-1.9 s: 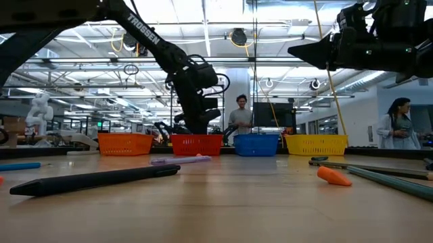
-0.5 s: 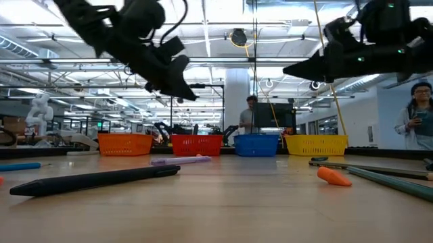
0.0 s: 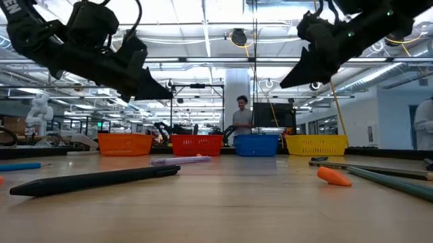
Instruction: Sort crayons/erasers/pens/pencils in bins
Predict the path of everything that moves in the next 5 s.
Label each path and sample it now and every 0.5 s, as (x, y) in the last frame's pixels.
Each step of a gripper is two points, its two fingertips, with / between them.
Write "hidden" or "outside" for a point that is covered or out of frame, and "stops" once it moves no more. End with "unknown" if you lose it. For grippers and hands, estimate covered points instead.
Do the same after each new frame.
dark pencil: (371, 169) (371, 169) (371, 169) (372, 169) (374, 169) (374, 168) (343, 140) (306, 106) (302, 116) (298, 126) hidden
robot's left gripper: (172, 96)/(172, 96) (168, 99)/(168, 99) (168, 101)/(168, 100) stops
robot's right gripper: (283, 86)/(283, 86) (318, 128)/(318, 128) (326, 153)/(332, 155) (325, 164)/(332, 166) (335, 168)/(340, 167) (334, 168)/(335, 167) (307, 134)/(308, 135) (278, 94)/(279, 94) (281, 94)/(282, 94) (286, 120)/(287, 119) (291, 125)/(292, 123)

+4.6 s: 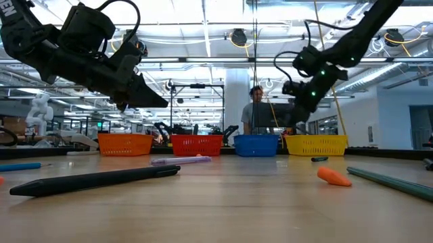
translucent purple pen: (181, 160) (181, 160) (181, 160) (181, 160) (181, 160) (181, 160) (185, 160) (169, 158) (153, 157) (138, 118) (129, 96)
robot's left gripper: (167, 104)/(167, 104) (167, 104)/(167, 103) (165, 114)/(165, 114) (155, 117)/(155, 117) (158, 110)/(161, 105) (171, 132)/(178, 127) (178, 155)/(188, 154) (174, 164)/(180, 164) (162, 162)/(163, 163) (144, 118)/(144, 118) (125, 93)/(126, 93)
robot's right gripper: (290, 123)/(291, 123) (291, 124)/(292, 123) (277, 98)/(280, 97) (272, 91)/(272, 91) (272, 86)/(272, 86) stops

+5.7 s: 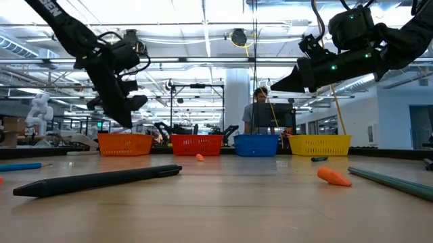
orange cap eraser: (334, 176) (334, 176) (334, 176) (334, 176) (334, 176) (334, 176) (334, 176) (334, 176) (334, 176) (333, 176) (326, 169)
robot's left gripper: (128, 128)/(129, 128) (128, 142)/(130, 142) (126, 138)/(131, 139) (137, 113)/(139, 113) (152, 94)/(152, 93) (147, 95)/(147, 95) stops
robot's right gripper: (272, 87)/(272, 87) (272, 87)/(272, 87) (272, 87)/(272, 87) (272, 87)/(272, 87) (260, 76)/(260, 76) (266, 74)/(266, 74) (271, 78)/(271, 78) (301, 119)/(301, 120) (341, 156)/(327, 160) (341, 179)/(324, 179) (333, 178)/(329, 178)

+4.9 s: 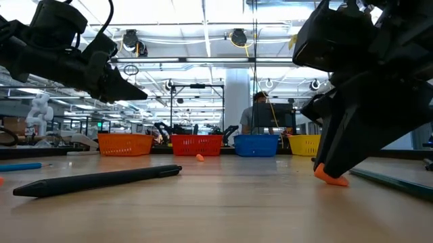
orange cap eraser: (331, 175) (309, 148) (245, 81) (248, 99) hidden hidden hidden hidden hidden hidden hidden
robot's right gripper: (334, 178)/(328, 178) (305, 141)/(302, 142) (243, 78)/(243, 78) (249, 106)/(250, 106) (251, 138)/(252, 138) (250, 139)/(253, 138) (253, 105)/(255, 105) (286, 108)/(286, 108) (330, 123)/(325, 123) (411, 93)/(408, 106) outside

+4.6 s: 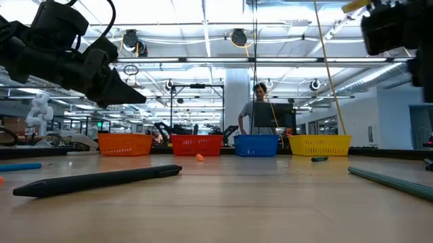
robot's left gripper: (145, 100)/(145, 99) (145, 99)/(146, 98) (144, 103)/(144, 103) (144, 103)/(144, 103) (144, 104)/(144, 103) (143, 104)/(144, 104) (143, 104)/(144, 104) (143, 104)/(144, 104) (143, 104)/(144, 104) (142, 107)/(142, 106) (142, 108)/(142, 107)
robot's right gripper: outside outside outside outside outside outside (379, 109)/(380, 110) (341, 103)/(342, 105) outside outside outside

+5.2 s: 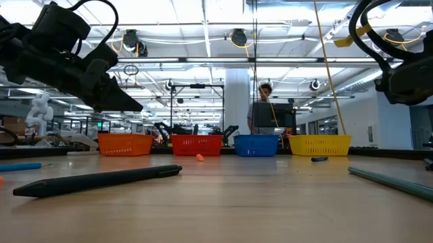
red crayon: hidden hidden (381, 124) (250, 104) (221, 103) (210, 120) (207, 127) (206, 126) hidden hidden hidden
robot's left gripper: (142, 108)/(142, 108) (142, 108)/(142, 108) (142, 108)/(142, 108) (142, 108)/(142, 108) (142, 108)/(142, 108) (142, 109)/(142, 108) (142, 109)/(142, 108) (142, 109)/(142, 108) (142, 108)/(142, 108) (144, 103)/(144, 102) (101, 102)/(101, 102)
robot's right gripper: outside outside (372, 118)/(374, 120) (240, 101)/(242, 102) (219, 102)/(220, 101) (210, 121)/(211, 120) (208, 127)/(209, 127) (207, 125)/(208, 125) (207, 98)/(209, 98) (254, 80)/(254, 80) (286, 76)/(286, 76)

